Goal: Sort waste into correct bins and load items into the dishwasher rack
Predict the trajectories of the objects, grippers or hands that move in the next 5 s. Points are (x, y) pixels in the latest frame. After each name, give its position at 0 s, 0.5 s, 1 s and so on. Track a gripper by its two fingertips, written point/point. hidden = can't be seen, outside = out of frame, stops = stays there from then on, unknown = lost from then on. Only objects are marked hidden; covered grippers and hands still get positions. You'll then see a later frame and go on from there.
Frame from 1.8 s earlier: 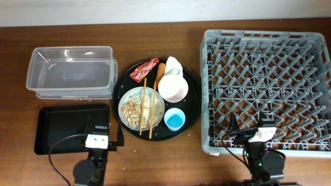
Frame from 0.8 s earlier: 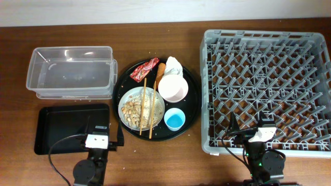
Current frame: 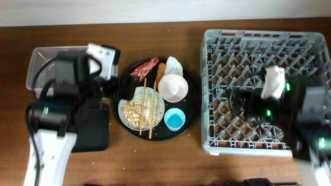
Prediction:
blue cup: (175, 119) (175, 119) (175, 119) (195, 116) (229, 111) (263, 105) (276, 111) (276, 123) (276, 123) (276, 123) hidden
robot's left gripper: (109, 72)/(137, 79) (145, 100)/(155, 101) (165, 111)/(176, 114) (171, 111)/(171, 111) (172, 88)/(172, 88) (170, 82)/(173, 85) (166, 80)/(170, 82) (140, 87)/(159, 88) (82, 82)/(113, 80) stops
robot's right gripper: (226, 93)/(252, 93) (217, 96)/(242, 101) (217, 97)/(238, 102) (224, 100)/(247, 108) (180, 98)/(186, 85) (211, 90)/(218, 88) (279, 111)/(295, 126) (196, 83)/(211, 83) (186, 93)/(187, 93) (289, 59)/(289, 59) (299, 64)/(300, 64)

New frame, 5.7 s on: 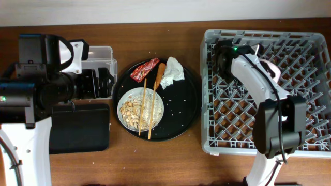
pale pink bowl: (269, 72) (265, 83) stops
wooden chopstick: (152, 111) (152, 111) (152, 111) (152, 111) (152, 111) (167, 102) (205, 80) (215, 81) (212, 88) stops
robot's left gripper: (81, 82)/(113, 80) (83, 77)/(114, 75) (132, 97)/(147, 98) (143, 107)/(154, 108) (139, 108)/(148, 109) (60, 99)/(91, 86) (60, 99)/(91, 86) (60, 99)/(91, 86) (61, 101)/(92, 89) stops
robot's right gripper: (265, 76)/(274, 74) (222, 69)/(243, 71) (213, 83)/(237, 84) (217, 85)/(246, 89) (219, 90)/(246, 94) (151, 108)/(158, 108) (175, 86)/(175, 86) (191, 79)/(206, 78) (145, 112)/(147, 112) (135, 112)/(143, 110) (138, 112)/(141, 112)

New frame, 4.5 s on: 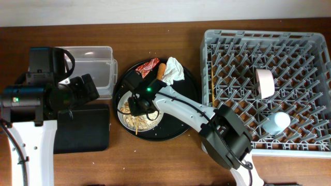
wooden chopstick: (137, 106) (138, 106) (210, 54) (210, 88) stops
robot's left gripper: (61, 102)/(92, 89) (61, 102)/(92, 90) (61, 102)/(92, 90) (69, 102)/(99, 89) (89, 91)/(118, 84) (88, 91)/(119, 84) (88, 91)/(119, 84) (88, 91)/(119, 84) (128, 76)/(150, 74) (171, 68)/(183, 72) (175, 75)/(175, 75)
robot's right gripper: (135, 112)/(143, 110) (138, 112)/(141, 112) (206, 69)/(206, 69) (209, 73)/(224, 74) (220, 69)/(246, 70) (239, 94)/(273, 90) (237, 115)/(268, 112) (230, 113)/(257, 111) stops

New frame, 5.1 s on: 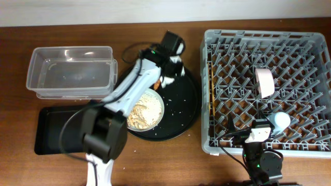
crumpled white napkin: (172, 73) (136, 74) (100, 75) (98, 75) (98, 75) hidden hidden hidden (98, 75) stops
red wrapper: hidden hidden (144, 70) (130, 70) (97, 75) (80, 78) stops
carrot: (160, 76) (160, 76) (160, 76) (160, 76) (160, 76) (153, 75) (139, 74) (122, 79) (87, 123) (91, 133) (88, 129)
robot's left gripper: (174, 70)/(174, 70) (93, 64)/(106, 61) (144, 64)/(156, 67) (145, 75)/(145, 75) (84, 64)/(98, 60) (153, 70)/(164, 73) (161, 77)/(163, 78) (120, 73)/(123, 73) (81, 119)/(84, 117) (88, 122)/(96, 113) (158, 115)/(166, 118)

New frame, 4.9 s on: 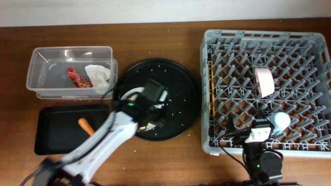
carrot: (88, 129) (88, 129) (88, 129) (91, 132) (93, 131) (95, 127) (95, 127) (95, 127) (95, 127) hidden hidden
grey plate: (141, 109) (138, 110) (119, 113) (92, 118) (75, 117) (66, 115) (82, 98) (152, 64) (212, 60) (216, 74) (219, 85)
rice and food scraps: (140, 111) (138, 112) (119, 116) (92, 126) (75, 134) (70, 134) stops
robot's left gripper: (154, 111)/(163, 114) (162, 121)/(162, 121) (157, 108)/(157, 108) (114, 106)/(114, 106) (84, 107)/(84, 107) (67, 113)/(67, 113) (72, 113)/(72, 113) (170, 64)/(170, 64) (214, 69)/(215, 70) (188, 78)/(204, 79) (119, 90)/(149, 101)

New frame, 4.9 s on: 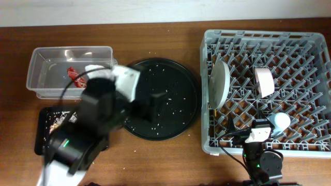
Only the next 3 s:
robot's left gripper: (139, 83)/(165, 94) (85, 106)/(117, 108) (97, 117)/(125, 120) stops

